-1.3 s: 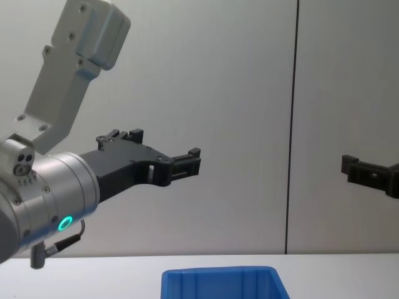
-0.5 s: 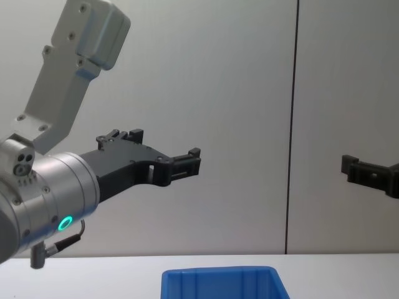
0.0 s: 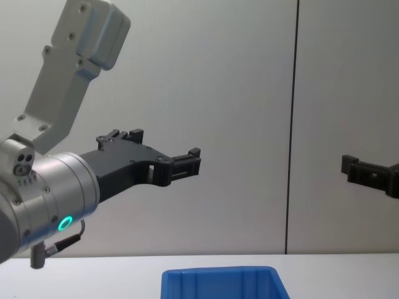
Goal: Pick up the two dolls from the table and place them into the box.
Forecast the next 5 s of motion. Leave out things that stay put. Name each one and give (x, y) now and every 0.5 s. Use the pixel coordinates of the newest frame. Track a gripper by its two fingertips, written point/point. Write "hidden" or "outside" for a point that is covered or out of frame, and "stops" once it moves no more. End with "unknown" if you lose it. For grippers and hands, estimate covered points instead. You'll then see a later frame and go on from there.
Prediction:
right gripper: (347, 164)/(398, 156) (351, 182)/(398, 173) (355, 199)/(398, 189) (359, 217)/(398, 206) (379, 265)/(398, 251) outside outside outside outside (378, 298)/(393, 298) (346, 264)/(361, 260)

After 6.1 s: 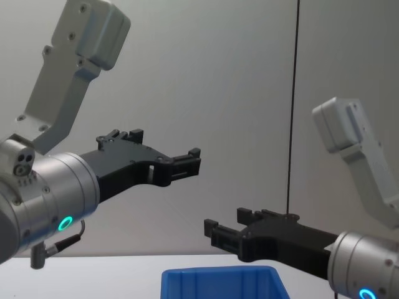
brown toy lion: hidden hidden hidden hidden hidden hidden hidden hidden (323, 289) (298, 256) (267, 227)
right gripper: (209, 228)/(243, 216) (245, 242)/(291, 227) (292, 269)/(345, 253) outside outside outside outside outside outside (295, 279)/(317, 271) (245, 252)/(270, 241)

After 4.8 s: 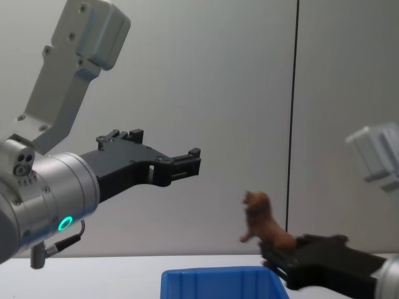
left gripper: (138, 136)/(195, 156) (138, 136)/(195, 156) (138, 136)/(195, 156) (138, 136)/(195, 156) (134, 139)/(192, 158) (114, 157)/(173, 174) (86, 199)/(147, 212) (64, 253)/(128, 263) (55, 292)/(119, 298) outside outside
right gripper: (264, 250)/(286, 242) (216, 255)/(247, 240) (214, 272)/(262, 247) (259, 247)/(310, 229) (303, 232)/(358, 218) (320, 226)/(377, 215) (325, 225)/(382, 214) stops

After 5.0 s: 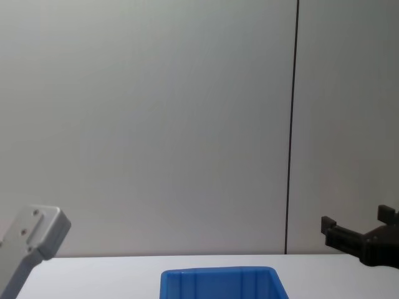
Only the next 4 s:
pink toy pig: hidden hidden hidden (89, 298) (106, 249) (153, 206) hidden hidden hidden
left gripper: outside outside outside outside (97, 242)/(118, 252) (138, 211)/(159, 221) (162, 201)/(192, 214) (180, 198)/(221, 215) (194, 196)/(244, 216)

